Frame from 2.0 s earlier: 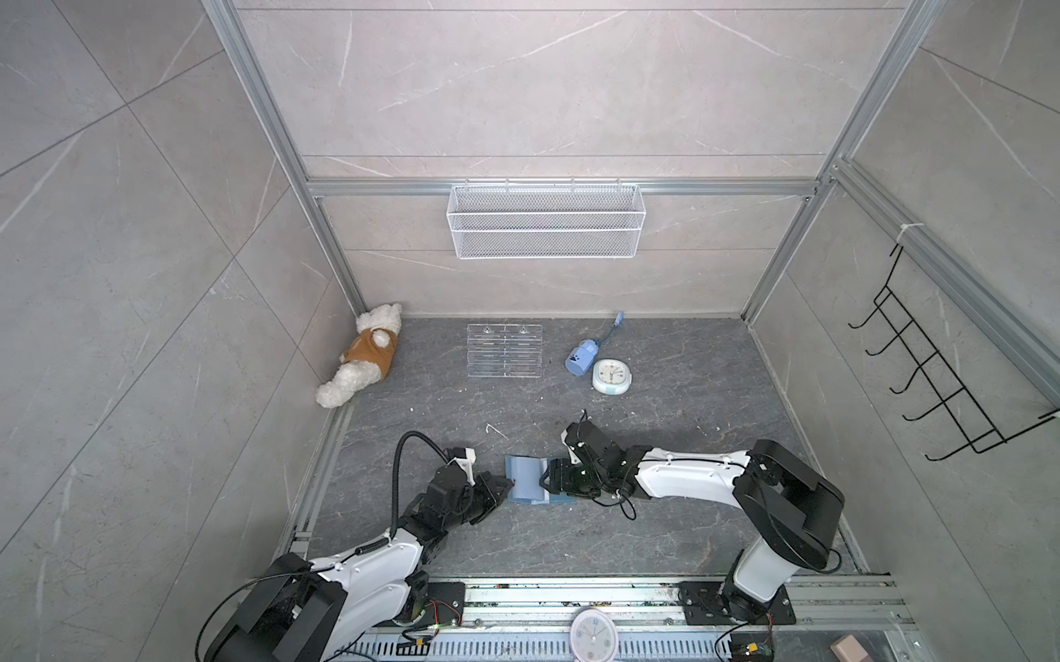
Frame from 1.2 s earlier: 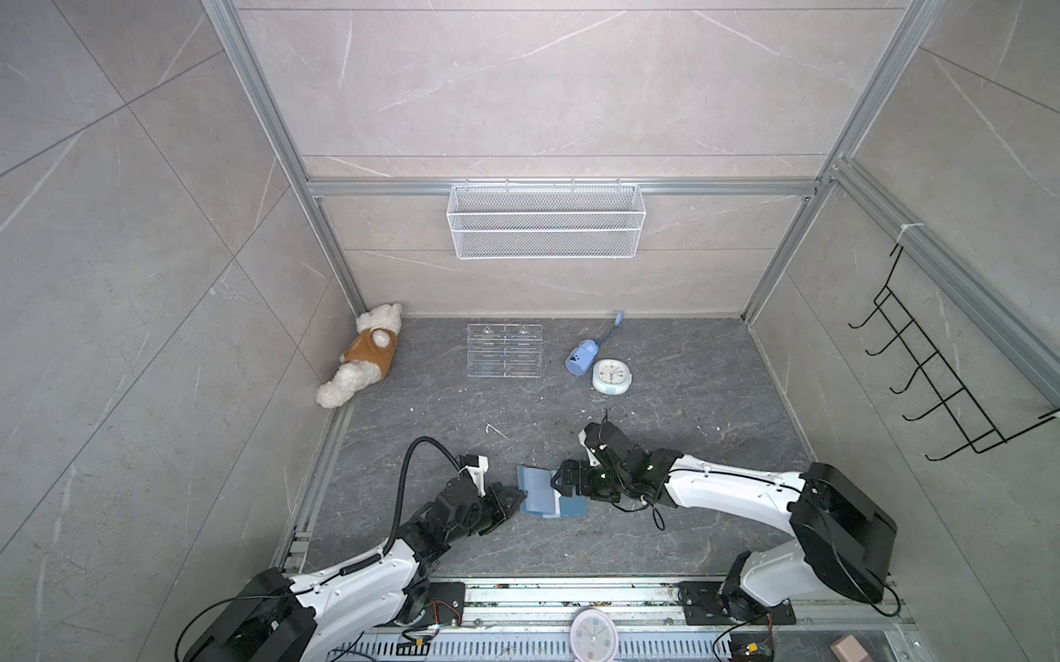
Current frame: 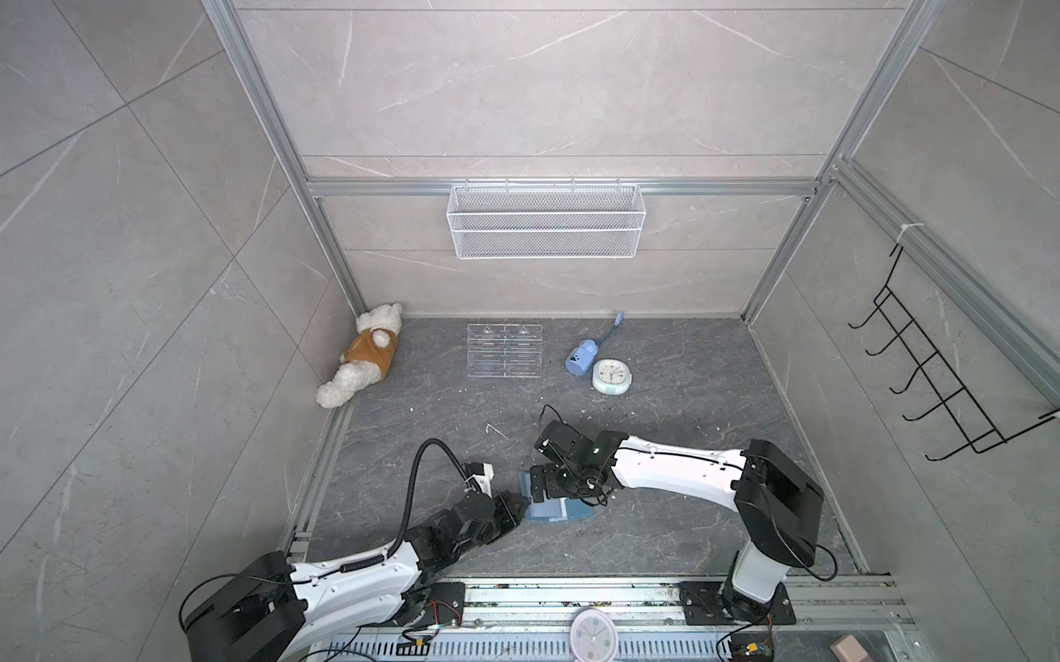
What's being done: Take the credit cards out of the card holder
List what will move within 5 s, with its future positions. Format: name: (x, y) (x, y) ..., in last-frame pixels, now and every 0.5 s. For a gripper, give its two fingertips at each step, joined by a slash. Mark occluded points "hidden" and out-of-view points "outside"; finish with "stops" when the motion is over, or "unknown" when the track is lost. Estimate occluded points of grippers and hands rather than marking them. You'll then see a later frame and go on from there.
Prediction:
robot's right gripper: (533, 491)/(574, 487) (535, 493)/(576, 488) (545, 493)/(586, 487) (566, 480)/(608, 478) (528, 490)/(568, 484) stops

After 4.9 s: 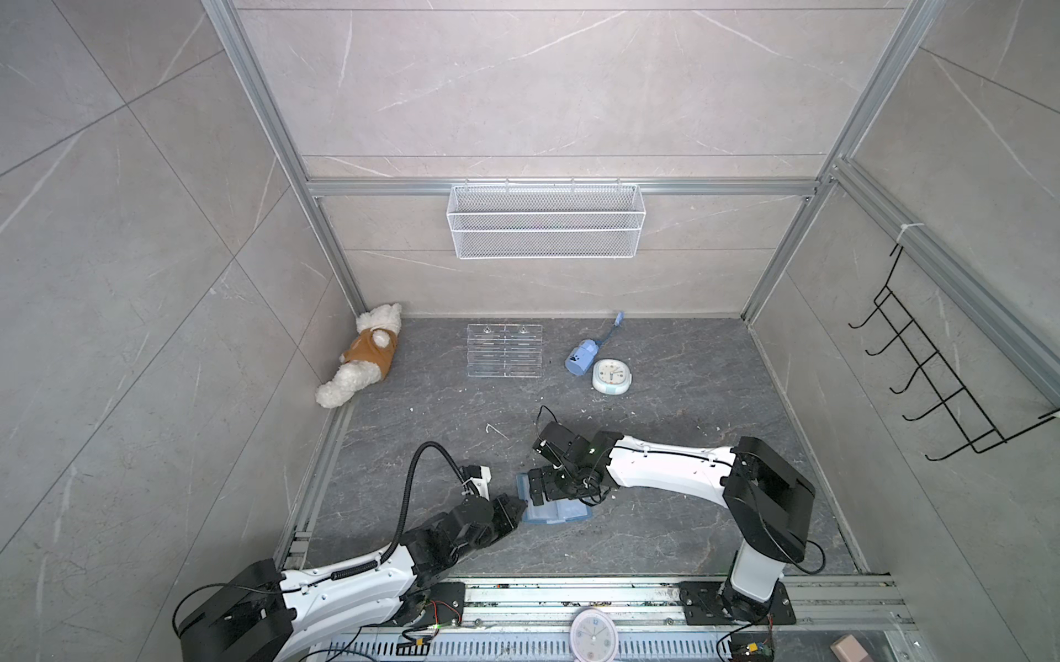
robot's right gripper: (532, 494)/(572, 487) (530, 497)/(570, 490) (532, 496)/(572, 488) (548, 493)/(588, 486) (595, 483)/(638, 481) (537, 488)/(578, 479) (529, 494)/(569, 485) (527, 496)/(567, 486) (531, 495)/(570, 484) (556, 485)/(598, 476) (606, 479)/(650, 478)

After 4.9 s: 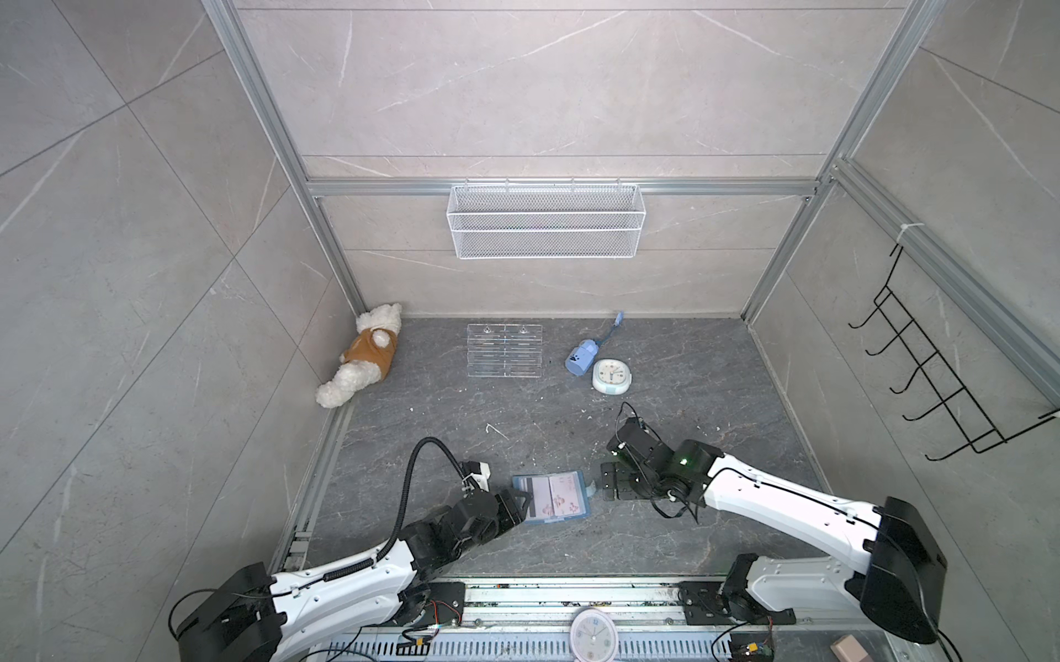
robot's left gripper: (513, 506)/(529, 496) (511, 478)/(539, 463) (546, 481)/(569, 470) (542, 500)/(558, 490) (544, 499)/(556, 489) (542, 504)/(552, 494) stops
robot's right gripper: (604, 482)/(648, 480) (603, 471)/(642, 472) (596, 469)/(603, 470) (582, 482)/(583, 482) (577, 489)/(578, 489) stops

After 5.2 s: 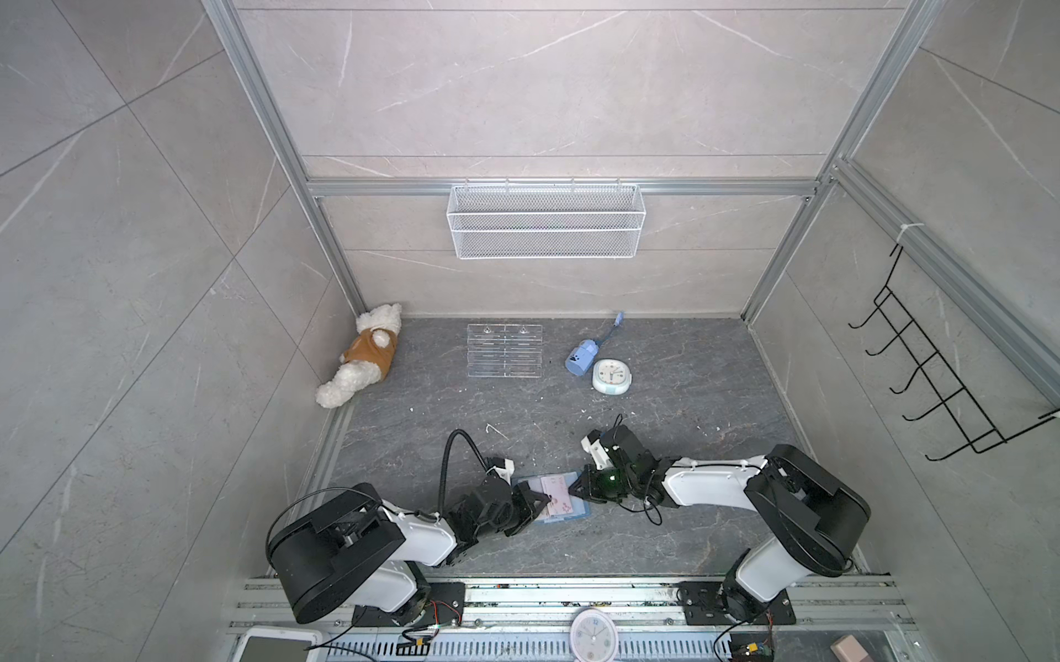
pink credit card: (555, 495) (552, 495) (552, 495) (549, 492) (541, 477) (558, 453) (591, 431) (614, 422) (621, 427) stops
robot's left gripper: (547, 499)/(548, 499) (540, 503)/(548, 496) (543, 502)/(547, 498) (544, 497)/(546, 496) (532, 480)/(533, 479) (559, 452)/(560, 451) (598, 422)/(599, 421) (609, 427)/(609, 426) (616, 432)/(616, 431) stops
robot's right gripper: (570, 492)/(571, 492) (570, 492)/(571, 492) (569, 493)/(570, 493) (569, 493)/(569, 493) (562, 481)/(577, 483) (602, 422)/(627, 434) (637, 418)/(655, 432) (632, 411)/(638, 420) (632, 416)/(634, 421) stops

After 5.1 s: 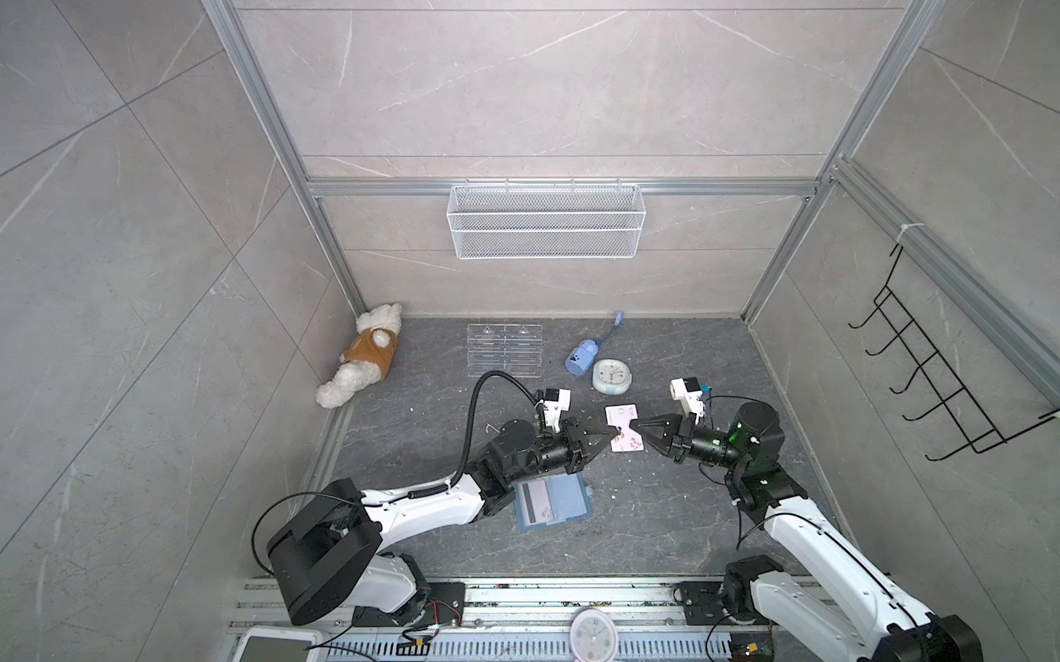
pink credit card: (624, 429) (631, 432) (644, 445) (641, 442) (636, 440) (634, 437) (633, 437) (633, 437) (634, 437) (638, 440) (642, 444)
clear acrylic card rack: (505, 351) (505, 351) (505, 351) (505, 351) (505, 351) (505, 351) (505, 351) (504, 349) (505, 352) (515, 363) (530, 379)
robot's left gripper: (617, 433)/(617, 432) (562, 414)/(573, 397) (472, 358)/(508, 344) (449, 345)/(480, 338) (457, 338)/(483, 332) (461, 334)/(482, 329) (463, 335)/(482, 331) (464, 329)/(479, 327) (470, 330)/(476, 329) (469, 346)/(475, 344) (491, 360)/(498, 359)
robot's right gripper: (630, 424)/(630, 424) (638, 427)/(638, 428) (649, 439)/(650, 439) (645, 436)/(646, 437) (641, 432)/(641, 433) (639, 431)/(639, 431) (637, 431)/(638, 431) (636, 431)/(637, 431) (636, 431)/(637, 432) (639, 430)/(640, 430) (648, 438)/(649, 439)

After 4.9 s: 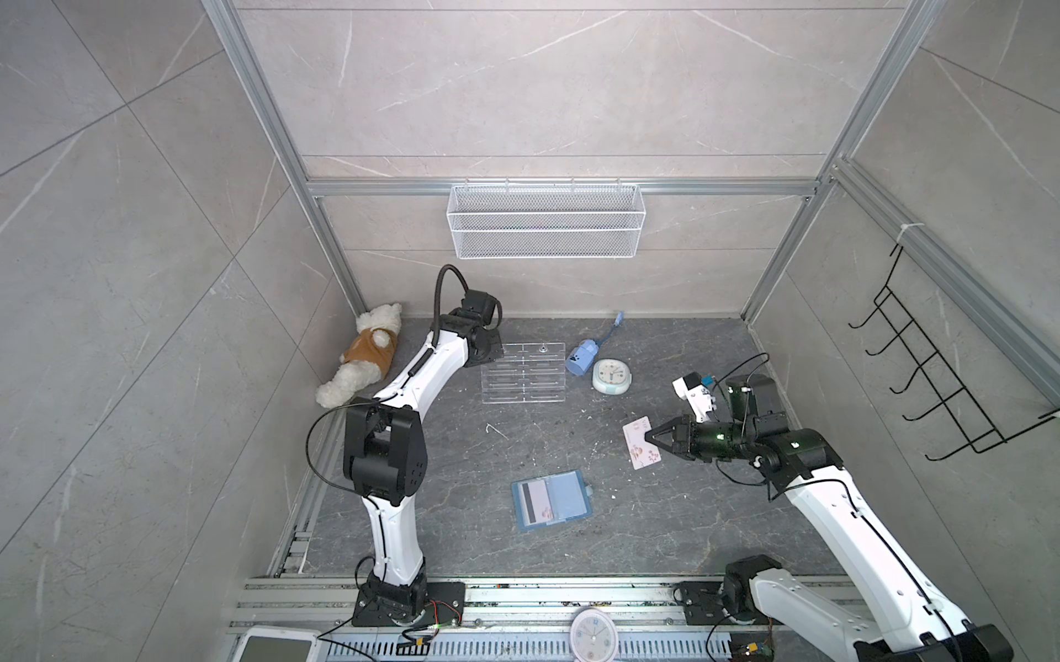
pink credit card: (641, 442) (648, 454) (652, 460) (653, 460) (653, 461) (655, 456) (666, 436) (676, 419) (665, 405) (636, 397) (623, 396)
clear acrylic card rack: (523, 372) (558, 404) (573, 423) (576, 425) stops
robot's left gripper: (483, 355)/(489, 353) (527, 388)/(534, 387) (528, 405)/(535, 404) (533, 406)/(540, 404) (526, 405)/(550, 400) (508, 374)/(545, 365) (438, 361)/(491, 362) (426, 388)/(478, 404) (460, 413)/(506, 434) (479, 427)/(520, 450) (486, 430)/(525, 454)
robot's right gripper: (646, 436)/(647, 437) (654, 448)/(654, 448) (657, 454)/(658, 454) (657, 454)/(657, 455) (657, 455)/(658, 455) (658, 455)/(659, 455) (668, 434)/(669, 434) (678, 414)/(679, 413) (667, 401)/(668, 400) (638, 394)/(638, 393) (616, 389)/(616, 388)

